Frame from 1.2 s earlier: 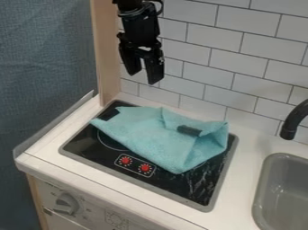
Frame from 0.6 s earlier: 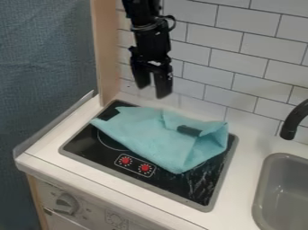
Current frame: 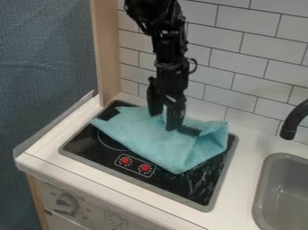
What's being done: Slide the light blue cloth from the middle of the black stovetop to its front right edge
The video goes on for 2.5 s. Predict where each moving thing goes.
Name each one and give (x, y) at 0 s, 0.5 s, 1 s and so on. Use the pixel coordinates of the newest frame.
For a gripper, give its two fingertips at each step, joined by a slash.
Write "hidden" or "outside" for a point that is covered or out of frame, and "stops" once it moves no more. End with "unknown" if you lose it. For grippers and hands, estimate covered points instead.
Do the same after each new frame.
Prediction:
light blue cloth: (166, 136) (166, 136) (169, 140) (178, 152) (177, 163) (170, 167)
black robot gripper: (155, 114)/(172, 129) (154, 127)/(171, 142) (157, 137)/(175, 154) (166, 149)/(186, 168) (164, 161)/(183, 182) (157, 166)/(175, 188)

